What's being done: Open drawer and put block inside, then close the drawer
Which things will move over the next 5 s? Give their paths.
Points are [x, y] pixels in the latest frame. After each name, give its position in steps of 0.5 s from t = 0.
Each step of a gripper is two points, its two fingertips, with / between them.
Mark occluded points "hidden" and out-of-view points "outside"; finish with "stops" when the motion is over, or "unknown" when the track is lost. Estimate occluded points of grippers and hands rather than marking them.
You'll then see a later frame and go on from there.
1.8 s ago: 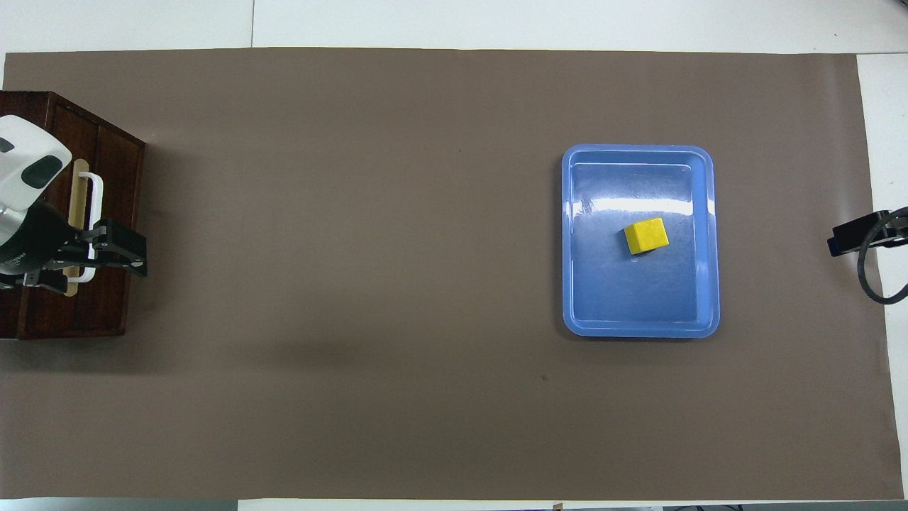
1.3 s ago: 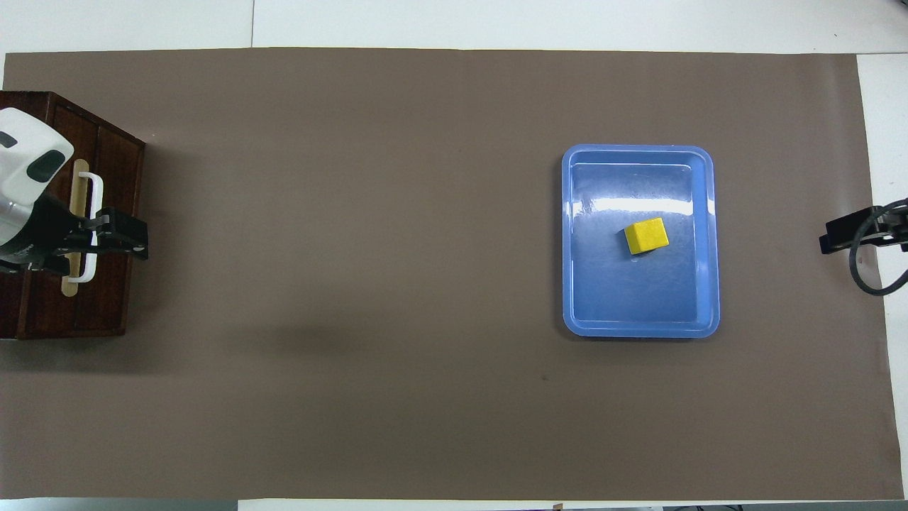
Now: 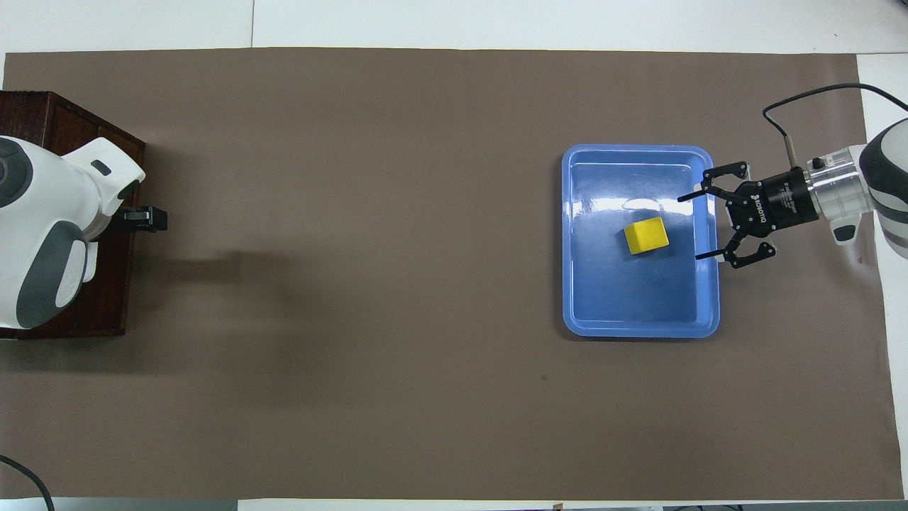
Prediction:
yellow block: [647, 236] [647, 236] [647, 236] [647, 236] [647, 236] [643, 228] [600, 192] [518, 193] [440, 204] [418, 205] [420, 204]
wooden drawer with white handle: [40, 220] [40, 220] [49, 220] [76, 220] [103, 221] stops
robot's left gripper: [149, 225]/[84, 226] [156, 223]/[92, 221] [166, 217]/[103, 218] [216, 210]/[156, 218] [249, 213]/[192, 225] [242, 194]/[183, 221] [269, 182]/[229, 236] [282, 186]/[270, 251] [332, 180]/[348, 244] [387, 188]/[403, 249] [395, 183]/[411, 244]
robot's right gripper: [695, 254]/[678, 202] [680, 258]/[662, 208] [670, 256]/[652, 209] [663, 257]/[644, 211] [662, 255]/[645, 213] [655, 244]/[645, 217] [620, 200]/[612, 167] [512, 207]/[506, 171] [451, 220]/[446, 183] [432, 223]/[427, 185] [432, 223]/[427, 185]

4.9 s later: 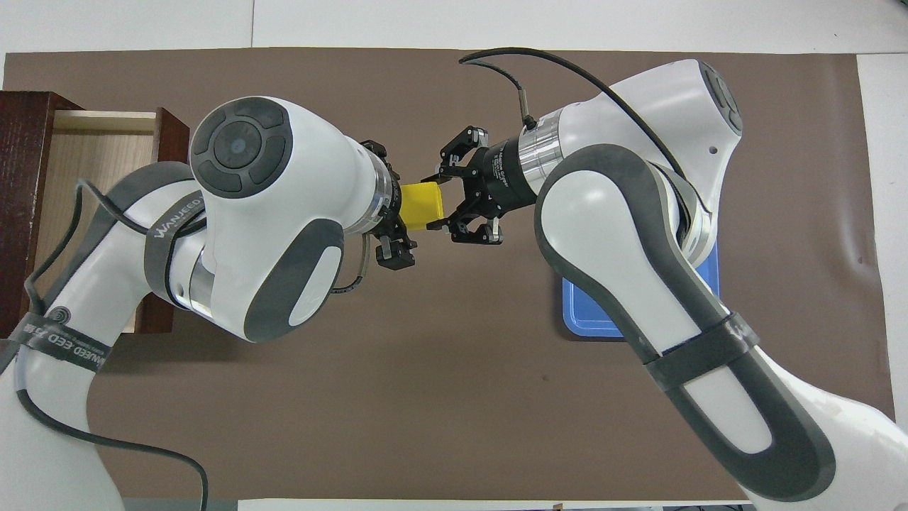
yellow block: [420, 204] [421, 206] [421, 207] [410, 208] [299, 197] [131, 181] [92, 206] [118, 244] [117, 244] [109, 243] hidden
wooden drawer with white handle: [105, 221] [105, 221] [105, 221] [105, 221] [105, 221] [105, 221] [105, 221] [105, 221] [104, 221] [96, 220] [51, 220]
robot's left gripper: [391, 181]/[408, 242] [408, 192]/[420, 240] [409, 196]/[418, 233] [407, 194]/[415, 232] [309, 182]/[309, 220] [120, 164]/[118, 202] [92, 191]/[91, 227] [101, 215]/[99, 263] [161, 191]/[160, 253] [167, 205]/[164, 262] [85, 204]/[74, 261]
robot's right gripper: [432, 223]/[427, 185] [433, 225]/[427, 188] [433, 228]/[428, 190] [446, 221]/[445, 157] [622, 202]/[595, 137] [768, 224]/[699, 199] [899, 218]/[813, 232] outside/[828, 257] [890, 240]/[810, 249] stops

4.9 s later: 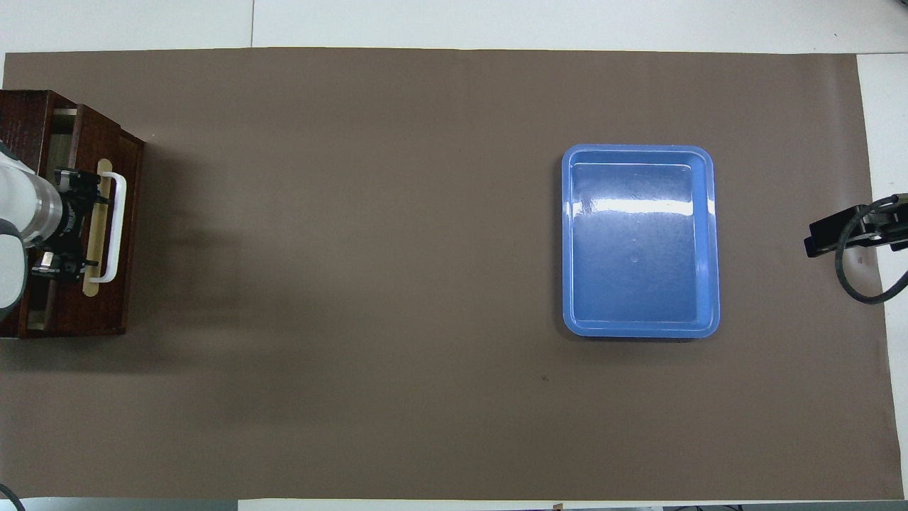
robot's left gripper: [99, 203]/[88, 260] [77, 206]/[63, 263] [106, 209]/[90, 273] [97, 237]/[57, 302] [92, 275]/[20, 320] [86, 280]/[8, 311] [96, 280]/[16, 303] [106, 273]/[29, 292] [109, 269]/[32, 288] [107, 270]/[30, 288] [100, 258]/[22, 276]
robot's right gripper: [892, 241]/[813, 247] [892, 225]/[812, 232] [888, 220]/[809, 227] [903, 214]/[823, 219] [900, 208]/[821, 214] [901, 211]/[822, 216] [901, 211]/[821, 216] [901, 212]/[822, 217] [897, 223]/[818, 228] stops

